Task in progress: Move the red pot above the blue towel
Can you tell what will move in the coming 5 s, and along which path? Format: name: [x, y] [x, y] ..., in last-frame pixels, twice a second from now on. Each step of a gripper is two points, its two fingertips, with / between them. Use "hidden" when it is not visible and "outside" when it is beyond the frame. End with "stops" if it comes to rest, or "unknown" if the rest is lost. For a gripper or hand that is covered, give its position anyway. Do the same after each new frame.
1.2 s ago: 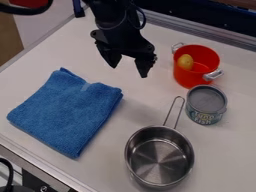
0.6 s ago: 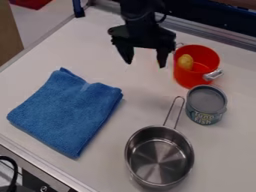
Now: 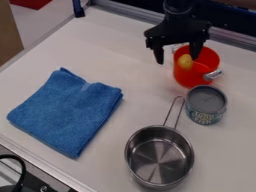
red pot with silver handles: [196, 66] [196, 66] [197, 65] [198, 63] [199, 60] [169, 51] [139, 41] [116, 47] [104, 56] stops
yellow toy potato: [185, 62] [185, 62] [187, 61] [192, 59] [196, 54] [166, 48] [136, 42] [112, 48] [104, 57] [110, 57] [113, 56]
black robot gripper: [161, 64]/[194, 60] [171, 74]/[201, 66] [176, 80]/[202, 71] [178, 75]/[192, 68] [178, 72]/[187, 63] [148, 63]/[156, 55] [118, 54]/[125, 46] [94, 59]/[102, 51] [82, 68]/[90, 60] [80, 70]/[95, 61] [80, 63]/[105, 54]

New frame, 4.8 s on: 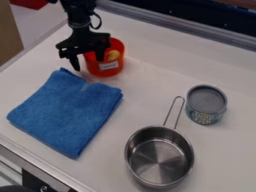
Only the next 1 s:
black robot gripper: [78, 71]/[100, 61] [85, 51]/[114, 43] [97, 43]/[130, 40]

